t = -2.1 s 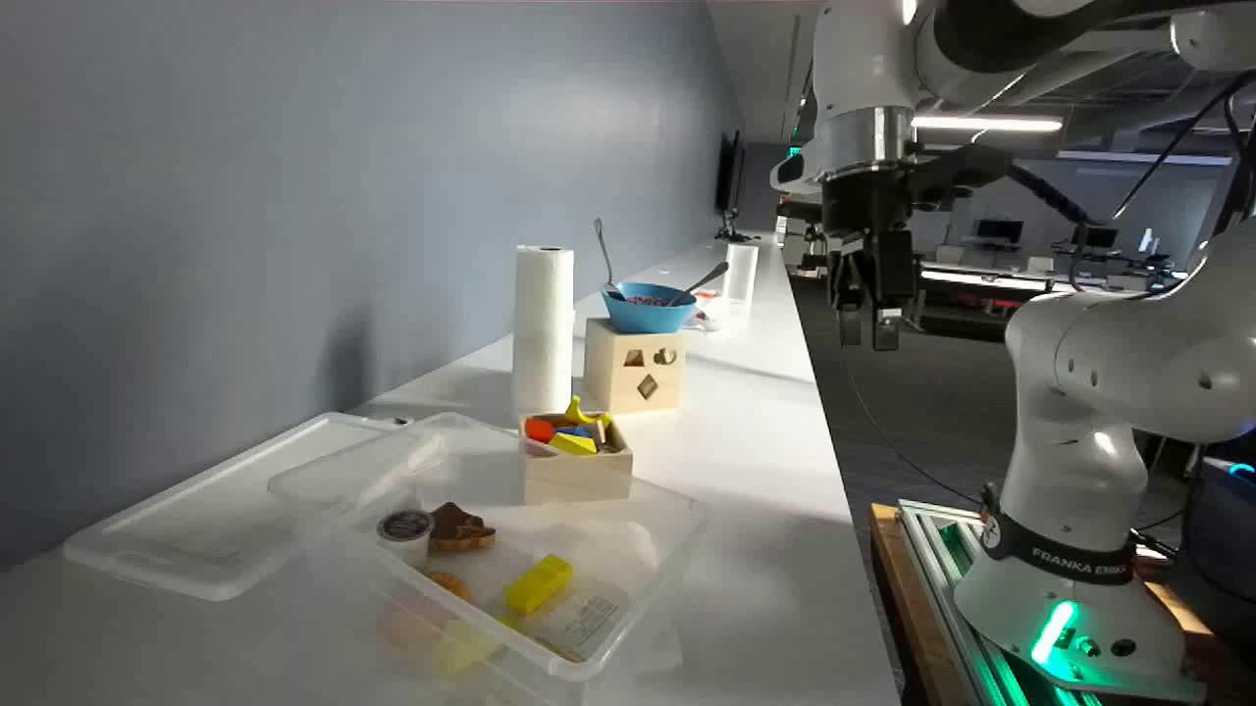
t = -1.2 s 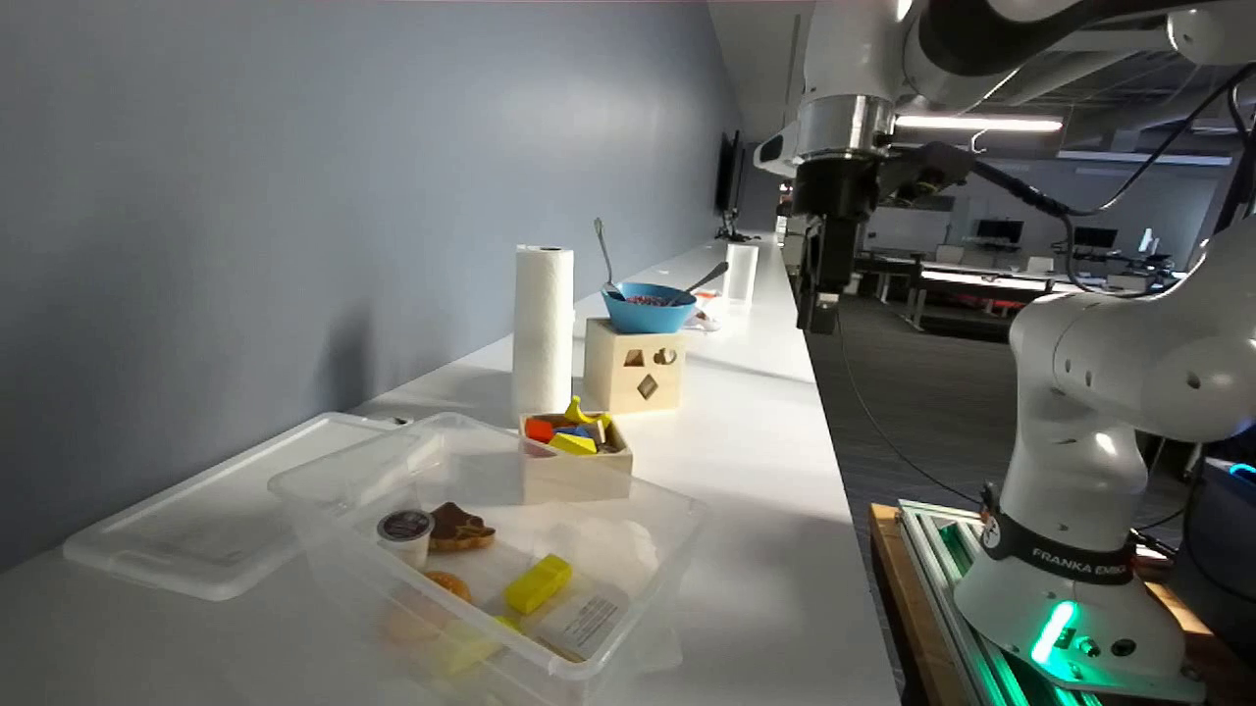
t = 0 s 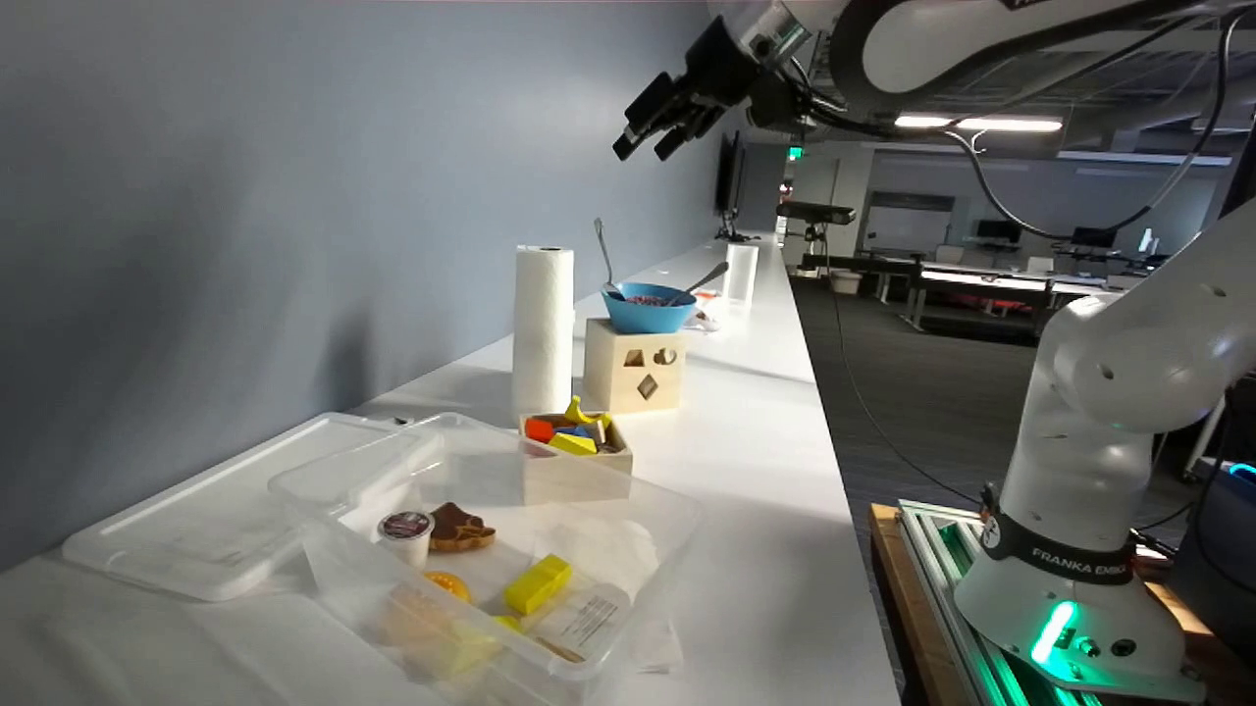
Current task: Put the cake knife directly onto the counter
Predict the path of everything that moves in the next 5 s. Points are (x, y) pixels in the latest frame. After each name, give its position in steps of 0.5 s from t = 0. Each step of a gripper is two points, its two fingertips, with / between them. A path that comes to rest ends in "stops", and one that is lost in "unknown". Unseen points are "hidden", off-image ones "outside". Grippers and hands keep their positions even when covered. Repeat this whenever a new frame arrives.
gripper: (657, 154)/(619, 153) (662, 157)/(617, 168) (653, 174)/(609, 187) (646, 186)/(602, 201) (637, 188)/(593, 206) (628, 194)/(583, 214) (628, 202)/(583, 222) (628, 202)/(583, 221) (632, 195)/(586, 215) (620, 197)/(574, 218) (606, 207)/(572, 223)

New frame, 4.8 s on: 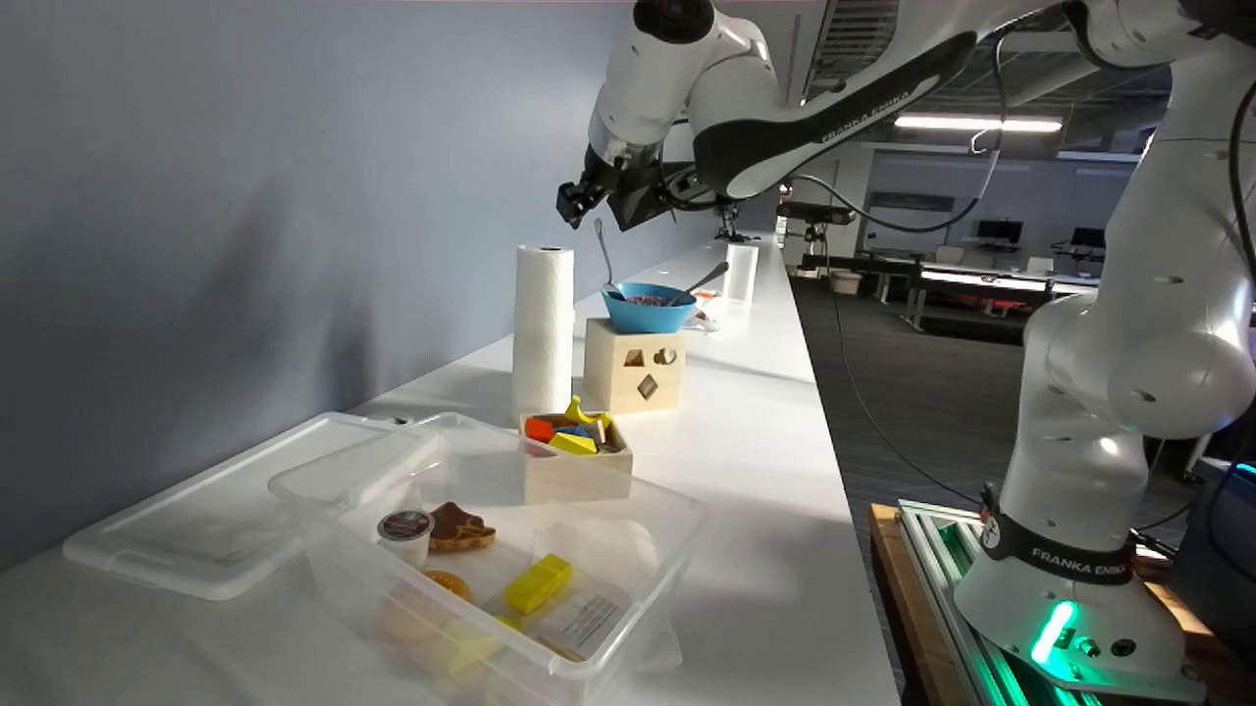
silver cake knife: (610, 273) (610, 273) (611, 272) (619, 269) (626, 266) (628, 260) (638, 246) (664, 219) (712, 249) (674, 321) (688, 358)
gripper: (610, 204)/(572, 221) (608, 211)/(578, 226) (616, 215)/(591, 229) (612, 220)/(601, 228) (605, 220)/(603, 222) (605, 213)/(604, 214) (604, 197)/(602, 198) (630, 157)/(629, 158) (670, 195)/(669, 197) (638, 280)/(637, 281) (645, 318)/(643, 320)

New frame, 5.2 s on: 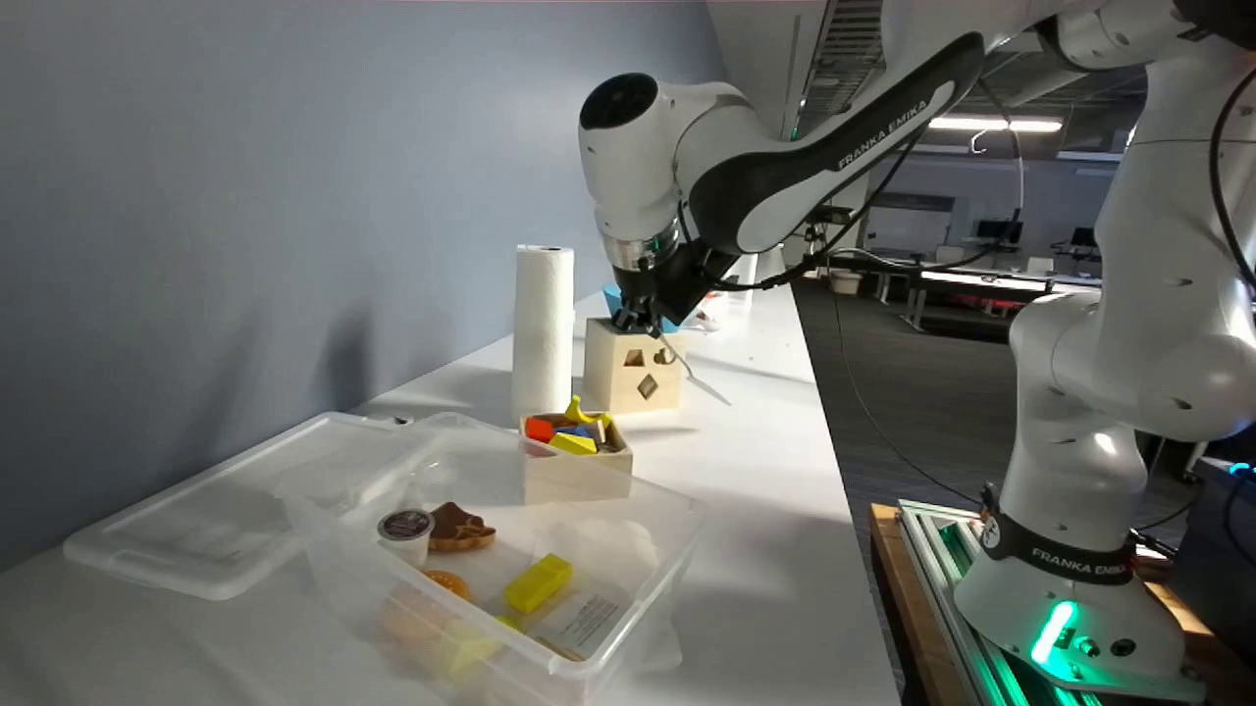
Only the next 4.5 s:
silver cake knife: (695, 373) (696, 382) (693, 395) (689, 405) (692, 410) (701, 415) (713, 420) (722, 428) stops
gripper: (653, 330)/(651, 332) (653, 333)/(652, 335) (652, 354)/(651, 356) (646, 359)/(643, 361) (668, 363)/(645, 385) (684, 358)/(646, 396) (694, 367)/(658, 406) (698, 379)/(663, 417) (714, 350)/(681, 392) (756, 289)/(738, 331)

